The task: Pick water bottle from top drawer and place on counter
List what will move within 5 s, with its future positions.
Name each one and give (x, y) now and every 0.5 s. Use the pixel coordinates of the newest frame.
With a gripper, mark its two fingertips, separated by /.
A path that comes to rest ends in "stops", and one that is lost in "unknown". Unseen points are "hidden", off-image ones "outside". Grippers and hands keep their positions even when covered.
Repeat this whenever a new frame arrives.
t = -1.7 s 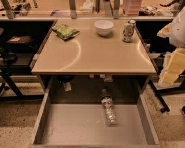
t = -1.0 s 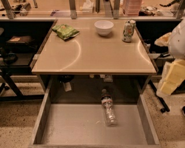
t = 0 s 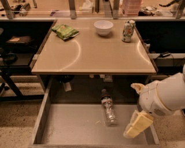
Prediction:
clear plastic water bottle: (109, 108) (109, 108) (109, 108) (109, 108) (109, 108) (109, 108) (109, 108) (109, 108) (107, 108) (105, 107) (103, 106)
white gripper with yellow fingers: (125, 136)/(132, 85) (120, 134)/(130, 89) (115, 133)/(129, 92) (109, 130)/(127, 95) (101, 126)/(123, 97) (92, 121)/(119, 99) (91, 121)/(118, 101) (91, 122)/(119, 103) (93, 120)/(116, 103) (96, 117)/(112, 105) (99, 114)/(109, 106)

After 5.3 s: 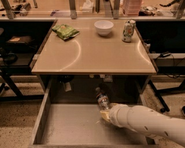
clear plastic water bottle: (105, 105) (108, 94) (119, 90) (133, 91) (148, 91) (138, 76) (128, 62) (120, 57) (115, 53) (109, 50) (106, 47)
white gripper with yellow fingers: (101, 112)/(111, 104) (105, 103)/(114, 95) (117, 101)/(126, 91) (133, 102)/(143, 91) (149, 103)/(159, 90) (140, 89)/(150, 74) (130, 74)/(141, 58) (123, 67)/(132, 52) (119, 61)/(126, 49) (113, 58)/(118, 46) (110, 55)/(115, 44)

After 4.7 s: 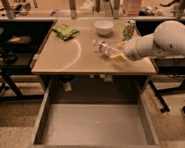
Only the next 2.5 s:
clear plastic water bottle: (107, 49) (105, 47) (104, 46) (103, 46) (103, 48) (101, 50)
white gripper with yellow fingers: (111, 57)/(116, 46) (109, 54)/(114, 43) (108, 52)/(113, 42) (107, 52)/(112, 41) (106, 54)/(112, 42) (105, 62)/(116, 36)

